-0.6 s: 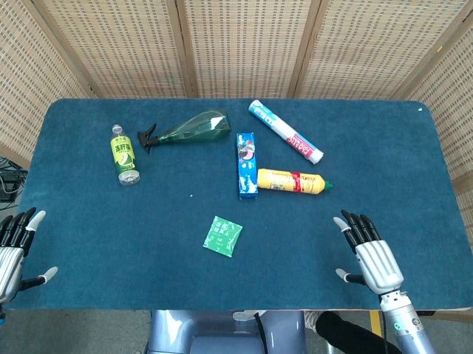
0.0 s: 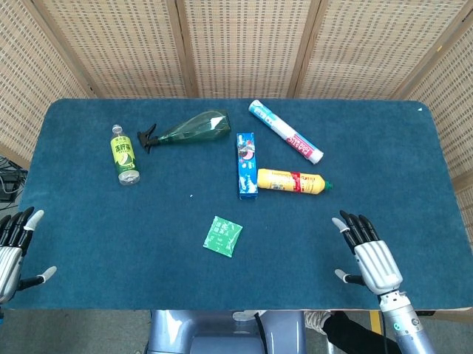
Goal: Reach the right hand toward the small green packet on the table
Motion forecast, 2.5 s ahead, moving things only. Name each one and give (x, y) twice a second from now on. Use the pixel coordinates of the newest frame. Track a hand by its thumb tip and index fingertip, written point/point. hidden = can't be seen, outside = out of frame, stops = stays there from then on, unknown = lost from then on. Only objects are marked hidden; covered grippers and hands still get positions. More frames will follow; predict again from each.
right robot hand: (336, 271)/(333, 218) (332, 271)/(328, 219) (312, 260)/(300, 212) (274, 263)/(256, 228) (249, 268)/(231, 241) (241, 270)/(223, 243)

